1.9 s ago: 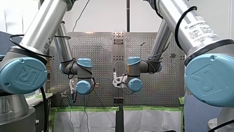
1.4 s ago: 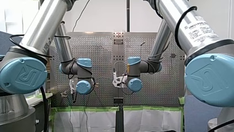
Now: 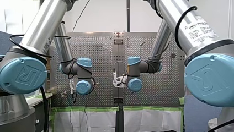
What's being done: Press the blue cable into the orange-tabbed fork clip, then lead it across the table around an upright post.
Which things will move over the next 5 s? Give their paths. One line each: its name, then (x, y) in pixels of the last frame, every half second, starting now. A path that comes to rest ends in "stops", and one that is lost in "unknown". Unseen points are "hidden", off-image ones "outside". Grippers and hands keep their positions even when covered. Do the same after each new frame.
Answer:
blue cable: (86, 98) (86, 98) (86, 98) (86, 98) (85, 99) (84, 100) (83, 100) (82, 98) (81, 97) (82, 91) (83, 90)
robot's left gripper: (92, 81) (92, 81) (92, 81) (92, 81) (92, 80) (90, 88) (90, 88) (90, 88) (85, 87) (86, 79) (86, 70)
robot's right gripper: (125, 78) (125, 78) (125, 78) (125, 78) (125, 78) (125, 78) (124, 86) (124, 88) (127, 79) (125, 63) (122, 64)

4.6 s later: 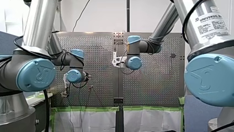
blue cable: (82, 90) (83, 90) (81, 94) (80, 97) (79, 99) (80, 101) (81, 102) (80, 102) (80, 102) stops
robot's left gripper: (86, 77) (86, 71) (84, 75) (82, 81) (82, 83) (83, 86) (84, 92) (84, 92) (82, 90) (82, 89) (82, 88)
robot's right gripper: (124, 61) (122, 66) (119, 76) (118, 81) (118, 85) (120, 90) (119, 89) (119, 93) (120, 94) (122, 93) (126, 91)

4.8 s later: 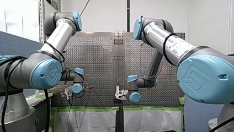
blue cable: (79, 101) (79, 100) (79, 99) (78, 99) (80, 100) (84, 100) (85, 100) stops
robot's left gripper: (83, 88) (81, 87) (81, 86) (79, 89) (80, 95) (83, 95) (85, 91) (87, 92) (87, 90) (89, 85) (87, 86)
robot's right gripper: (124, 93) (128, 88) (129, 86) stops

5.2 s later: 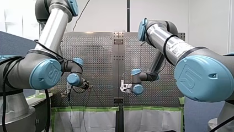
robot's left gripper: (87, 86) (87, 86) (90, 86) (91, 85) (92, 85) (94, 89) (96, 86) (96, 91) (98, 86) stops

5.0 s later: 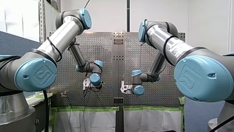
blue cable: (87, 98) (87, 98) (88, 96) (89, 92) (90, 89) (91, 86) (92, 83) (92, 81) (93, 80) (95, 79) (96, 79)
robot's left gripper: (100, 86) (100, 86) (101, 83) (103, 72) (104, 61) (103, 50) (104, 47) (105, 41) (107, 36) (113, 38) (118, 34)
robot's right gripper: (129, 88) (129, 88) (131, 84) (130, 74) (129, 62) (129, 49) (131, 38) (135, 31) (140, 28) (146, 29) (152, 29)

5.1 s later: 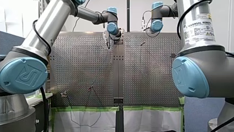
blue cable: (96, 78) (98, 78) (99, 78) (99, 78) (100, 79) stops
robot's left gripper: (119, 34) (124, 37) (128, 40) (130, 42) (130, 46) (130, 47) (130, 51) stops
robot's right gripper: (153, 29) (157, 30) (161, 31) (163, 34) (162, 39) (161, 45) (158, 50) (155, 58) (156, 59) (157, 60) (158, 64)

